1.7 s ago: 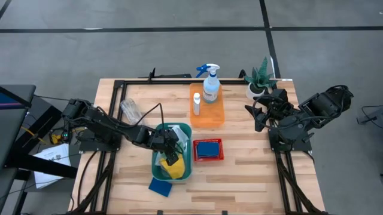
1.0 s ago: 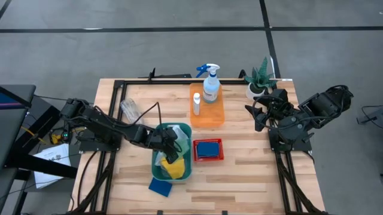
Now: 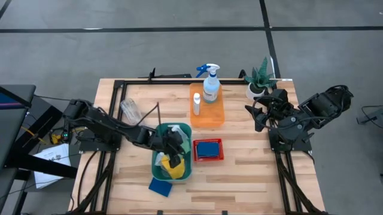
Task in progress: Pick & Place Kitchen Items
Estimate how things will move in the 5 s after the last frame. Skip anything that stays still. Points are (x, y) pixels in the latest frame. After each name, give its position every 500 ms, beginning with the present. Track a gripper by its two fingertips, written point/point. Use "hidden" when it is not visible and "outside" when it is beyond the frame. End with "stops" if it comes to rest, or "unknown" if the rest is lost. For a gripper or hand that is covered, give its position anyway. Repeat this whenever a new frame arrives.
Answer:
robot's left gripper: (184, 150)/(184, 151) (174, 151)/(174, 151) (177, 151)/(177, 151) (178, 141)/(178, 141) (173, 132)/(173, 132) (162, 123)/(164, 128) (149, 134)/(148, 145) (140, 134)/(136, 145) (140, 131)/(135, 141) (142, 129)/(136, 138) (144, 127)/(139, 136)

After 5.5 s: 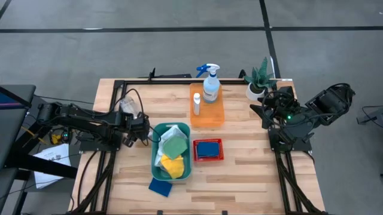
clear spray bottle: (133, 113) (133, 113) (134, 112) (135, 109) (137, 112) (138, 114) (139, 114) (141, 113) (144, 112) (149, 109) (154, 106)
robot's left gripper: (143, 128)/(139, 135) (143, 126)/(140, 132) (144, 122)/(141, 127) (144, 116)/(143, 120) (147, 112)/(148, 118) (151, 111)/(152, 116) (151, 112)/(152, 116) (151, 109)/(153, 113) (151, 105)/(153, 109) (152, 101)/(155, 105) (152, 98)/(155, 102)

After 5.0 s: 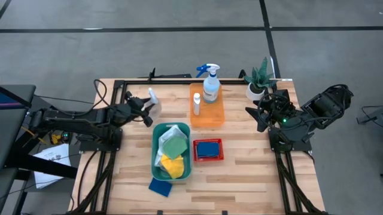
robot's left gripper: (152, 98)/(155, 102) (153, 104)/(156, 107) (153, 113)/(155, 117) (154, 118)/(156, 121) (159, 122)/(160, 124) (158, 133)/(153, 139) (140, 111)/(134, 119) (136, 100)/(144, 109) (134, 96)/(150, 102) (139, 94)/(154, 99) (145, 93)/(160, 96)

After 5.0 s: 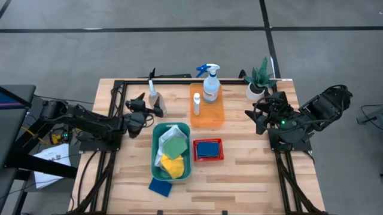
clear spray bottle: (157, 102) (157, 102) (157, 102) (157, 102) (158, 102) (158, 100) (157, 97) (160, 100) (169, 125) (171, 156) (172, 174)
robot's left gripper: (145, 93)/(160, 96) (150, 90)/(162, 93) (152, 90)/(161, 93) (153, 90)/(159, 92) (154, 90)/(159, 91) (157, 89)/(161, 92) (150, 85)/(154, 88) (150, 84)/(152, 88) (164, 106)/(162, 111) (175, 137)/(170, 142) (181, 157)/(177, 161)
robot's right gripper: (245, 111)/(252, 104) (246, 109)/(253, 103) (246, 109)/(253, 103) (246, 109)/(253, 103) (246, 110)/(253, 103) (246, 110)/(253, 103) (246, 109)/(253, 103) (244, 110)/(251, 103) (234, 113)/(238, 103) (210, 123)/(210, 111) (195, 141)/(192, 131)

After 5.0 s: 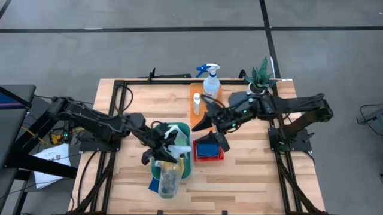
clear spray bottle: (172, 174) (174, 174) (178, 171) (180, 168) (181, 168) (180, 169) (180, 168) (182, 171) (191, 175) (199, 172) (206, 164)
robot's left gripper: (181, 157)/(177, 161) (185, 158)/(181, 162) (187, 155)/(183, 159) (188, 151)/(185, 155) (189, 150)/(186, 154) (189, 150)/(186, 154) (190, 148)/(186, 153) (185, 153)/(178, 160) (168, 144)/(156, 153) (157, 129)/(146, 139) (159, 122)/(152, 132)
robot's right gripper: (195, 141)/(192, 131) (190, 153)/(188, 143) (188, 150)/(185, 139) (181, 152)/(179, 142) (181, 152)/(179, 143) (180, 148)/(180, 144) (180, 149)/(179, 146) (182, 151)/(181, 148) (190, 155)/(189, 151) (202, 152)/(203, 149) (210, 146)/(212, 143)

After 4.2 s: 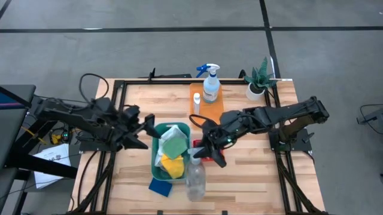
clear spray bottle: (195, 177) (202, 169) (209, 161) (216, 145) (219, 127) (219, 113) (215, 106) (213, 104) (211, 102) stops
robot's left gripper: (161, 139)/(148, 148) (158, 126)/(149, 136) (160, 120)/(153, 129) (160, 117)/(155, 125) (161, 113)/(156, 121) (161, 110)/(157, 118) stops
robot's right gripper: (194, 156)/(193, 152) (207, 149)/(207, 145) (211, 144)/(213, 141) (222, 128)/(224, 125) (222, 111)/(224, 108) (221, 99)/(224, 96) (218, 94)/(220, 91) (211, 94)/(214, 91) (211, 90)/(214, 87) (209, 94)/(211, 91) (209, 95)/(211, 93)

